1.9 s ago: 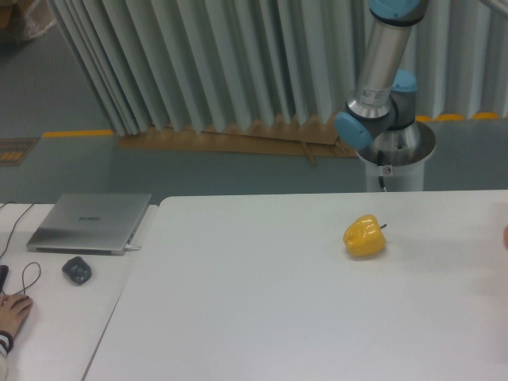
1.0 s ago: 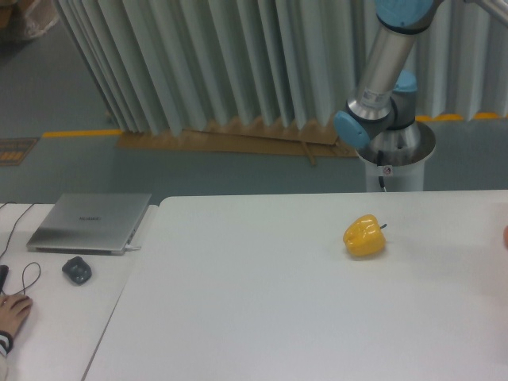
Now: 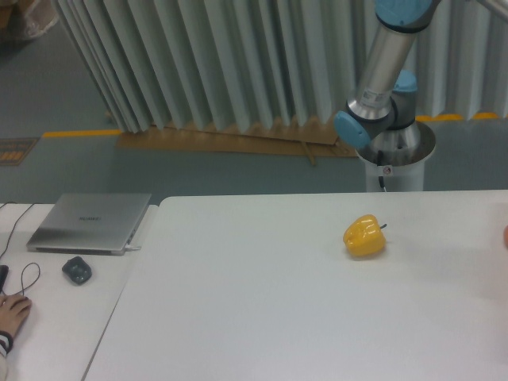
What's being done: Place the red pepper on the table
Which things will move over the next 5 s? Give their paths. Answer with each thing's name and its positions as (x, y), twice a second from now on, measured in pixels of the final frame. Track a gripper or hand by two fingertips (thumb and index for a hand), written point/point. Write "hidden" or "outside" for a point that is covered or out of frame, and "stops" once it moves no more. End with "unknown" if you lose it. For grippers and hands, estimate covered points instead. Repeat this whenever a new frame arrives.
red pepper: hidden hidden hidden hidden (452, 253) (441, 280) (420, 291) (411, 292) (410, 292) (411, 299) (414, 310)
human hand: (1, 302)/(16, 295) outside outside outside (1, 280)/(7, 271) (1, 286)/(13, 279) (1, 287)/(12, 280) stops
gripper: outside outside outside (493, 239)/(477, 220) (458, 271)/(443, 252) (458, 301)/(443, 281) (421, 312)/(408, 292) (412, 309)/(400, 289) (413, 310)/(400, 288) (415, 312)/(395, 279) (415, 312)/(395, 278)

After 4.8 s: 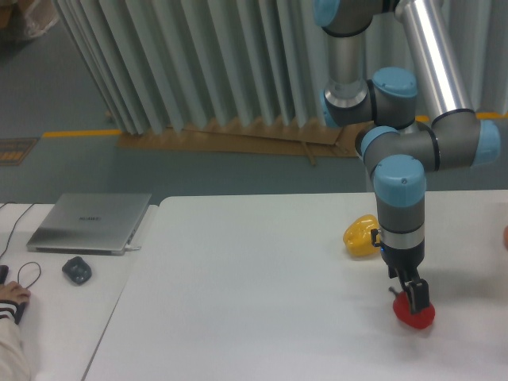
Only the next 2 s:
gripper: (415, 312)/(395, 279) (415, 302)/(395, 270) (424, 276)/(403, 244) (413, 232)/(400, 200) (391, 210)/(385, 178)

